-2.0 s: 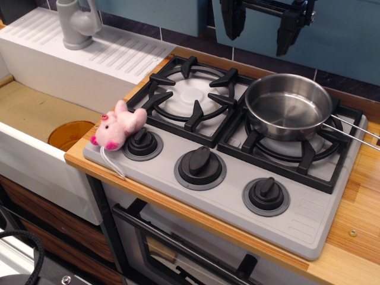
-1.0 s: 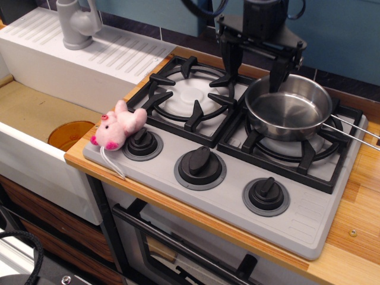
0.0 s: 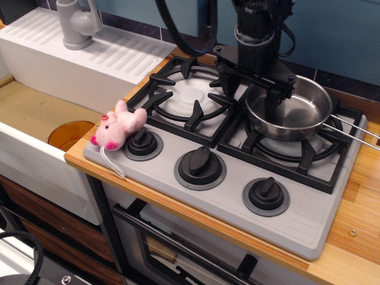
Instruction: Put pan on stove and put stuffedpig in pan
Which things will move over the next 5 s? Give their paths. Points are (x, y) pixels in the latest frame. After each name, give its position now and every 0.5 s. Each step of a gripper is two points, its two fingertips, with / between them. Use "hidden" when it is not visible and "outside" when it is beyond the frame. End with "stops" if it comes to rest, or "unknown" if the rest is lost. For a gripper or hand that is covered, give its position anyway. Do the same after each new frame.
steel pan: (289, 109) (289, 108) (289, 107) (273, 83) (254, 45) (221, 47) (199, 53) (194, 63) (185, 80) stops
black robot gripper: (229, 99)/(269, 117) (236, 101)/(261, 112) (243, 103)/(253, 107) (231, 71)/(240, 75) (216, 27)/(223, 31) (183, 34)/(190, 39) (161, 41)/(169, 47) (157, 47)/(166, 55) (146, 55)/(166, 68) (145, 26)/(174, 45) (163, 8)/(195, 30)

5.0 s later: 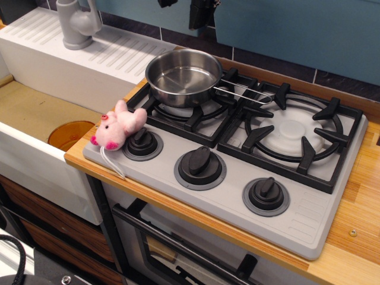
pink stuffed pig: (118, 126) (118, 126) (118, 126) (118, 126) (119, 127) (121, 126) (121, 125) (119, 126) (110, 118) (106, 87) (129, 46)
black robot gripper: (163, 8)/(195, 30) (141, 24)/(172, 48) (96, 59)/(126, 87) (85, 86)/(115, 114) (80, 105)/(111, 133) (93, 105)/(120, 130) (102, 108)/(123, 127) (107, 112)/(121, 125) (103, 107)/(112, 115) (100, 74)/(109, 83) (125, 33)/(134, 41)

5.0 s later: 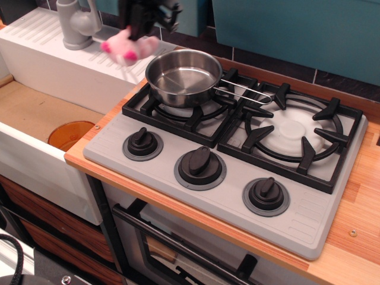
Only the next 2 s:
pink stuffed pig: (129, 46) (169, 40) (184, 46) (179, 77) (179, 77)
black robot gripper: (125, 33)/(134, 41) (166, 27)/(175, 35) (181, 29)/(195, 39) (174, 22)/(204, 46) (170, 23)/(207, 50)

